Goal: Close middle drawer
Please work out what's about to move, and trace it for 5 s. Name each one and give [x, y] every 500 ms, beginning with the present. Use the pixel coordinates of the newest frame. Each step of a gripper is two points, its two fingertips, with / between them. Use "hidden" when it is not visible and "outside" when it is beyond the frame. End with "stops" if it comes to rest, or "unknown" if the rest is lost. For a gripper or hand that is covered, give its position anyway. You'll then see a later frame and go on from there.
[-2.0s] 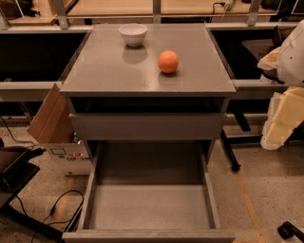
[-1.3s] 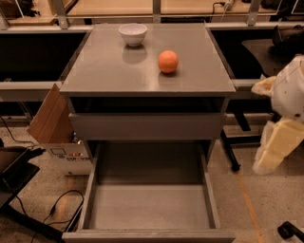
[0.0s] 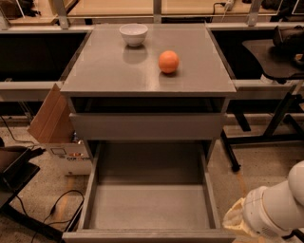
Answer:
grey drawer: [149, 196] [149, 196] [149, 196] [149, 196] [149, 196] [149, 192] [149, 188] [149, 188] [150, 187] [149, 179] [149, 172]
robot gripper: [225, 227]/[224, 223] [225, 227]/[223, 223] [220, 240]/[219, 235] outside outside outside outside outside [174, 241]/[172, 241] [175, 232]/[173, 230] [176, 222]/[175, 219]

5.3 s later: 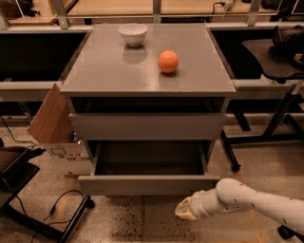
grey drawer: [149, 168] [149, 164] [149, 161] [149, 159] [149, 157] [149, 156] stops
robot gripper: [177, 215]/[176, 211] [178, 202]/[177, 199] [180, 190]/[178, 186] [182, 178]/[181, 175] [187, 171]/[186, 168] [186, 173]/[185, 169] [179, 174]/[178, 171] [183, 181]/[181, 178] [195, 187]/[194, 184] [213, 193]/[212, 189] [233, 198]/[232, 194]

